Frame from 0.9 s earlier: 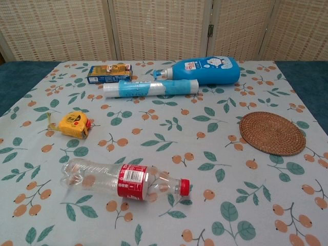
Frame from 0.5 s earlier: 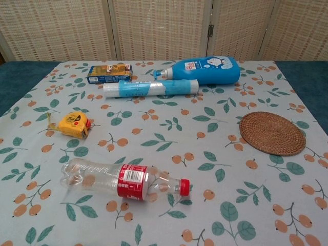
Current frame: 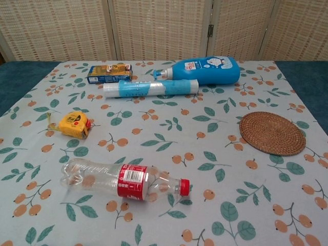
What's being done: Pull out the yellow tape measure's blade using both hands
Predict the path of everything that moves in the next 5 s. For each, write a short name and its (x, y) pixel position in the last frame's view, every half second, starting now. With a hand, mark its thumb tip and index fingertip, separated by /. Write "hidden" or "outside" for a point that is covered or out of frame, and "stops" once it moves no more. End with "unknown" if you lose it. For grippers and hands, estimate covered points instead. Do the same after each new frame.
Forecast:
yellow tape measure: (74, 125) (74, 125) (74, 125) (74, 125) (75, 126) (98, 106) (142, 77) (172, 58) (183, 52) stops
left robot hand: outside (33, 109)/(57, 66) (56, 127)/(80, 94) (65, 134)/(87, 109) (67, 134)/(85, 113) (92, 117)/(106, 92) (136, 90)/(144, 61) (167, 72)/(169, 42) (179, 66)/(179, 35) (181, 66)/(182, 35) (181, 68)/(181, 37)
right robot hand: outside outside outside outside outside outside (245, 67)/(246, 9) (225, 61)/(232, 4) (207, 58)/(218, 2) (201, 56)/(214, 1) (201, 49)/(214, 0)

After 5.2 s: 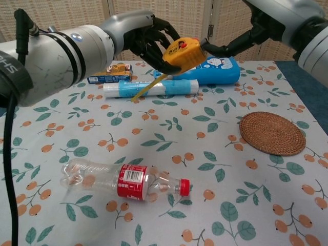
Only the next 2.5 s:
yellow tape measure: (184, 55) (182, 55) (182, 56) (180, 59) (174, 65) (161, 72)
left robot hand: (180, 69)/(180, 39) (176, 69)/(176, 40) (176, 71)/(175, 42) (174, 74)/(173, 46) (165, 80)/(165, 53) (146, 91)/(149, 63)
right robot hand: (202, 46)/(214, 0) (210, 34)/(202, 14) (210, 35)/(209, 29) (210, 35)/(208, 31) (219, 30)/(215, 27) (238, 22)/(234, 18)

